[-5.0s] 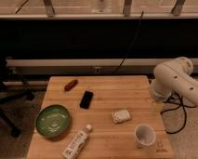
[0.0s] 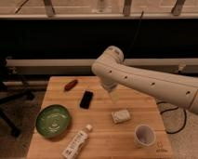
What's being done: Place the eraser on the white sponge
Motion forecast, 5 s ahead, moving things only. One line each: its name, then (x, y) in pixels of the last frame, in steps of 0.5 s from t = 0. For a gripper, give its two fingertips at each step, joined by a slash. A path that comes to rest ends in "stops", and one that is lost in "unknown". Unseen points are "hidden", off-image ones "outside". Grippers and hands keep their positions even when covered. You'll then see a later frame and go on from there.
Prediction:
robot's right gripper: (113, 102)/(101, 83) (109, 101)/(97, 83) (104, 100)/(91, 83) (99, 99)/(86, 83) (95, 99)/(81, 84) (94, 99)/(80, 86) (93, 99)/(78, 87) (92, 98)/(77, 87) (92, 98)/(76, 88) (90, 98)/(75, 88) (90, 99)/(74, 89)

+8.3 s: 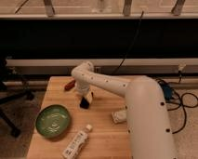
black eraser: (87, 100) (86, 100) (86, 99) (85, 99) (86, 98) (88, 97) (89, 95) (92, 94) (100, 100) (109, 107) (120, 112)
robot's right gripper: (89, 103)/(74, 94) (89, 104)/(74, 96) (89, 104)/(77, 100) (83, 102)/(81, 101) (83, 102)/(82, 101) (83, 101)/(82, 100) (84, 98)/(83, 98) (91, 96)/(90, 96) (99, 102)/(98, 101) (108, 110)/(107, 109) (119, 116)/(115, 111)

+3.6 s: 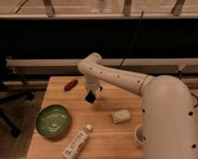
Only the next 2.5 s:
black eraser: (94, 95) (102, 101) (111, 109) (120, 113) (122, 114) (121, 112)
robot's right gripper: (92, 97)/(91, 96) (100, 104)/(99, 103) (110, 110)/(109, 110) (120, 118)/(115, 111) (125, 122)/(113, 107) (126, 121)/(114, 105)

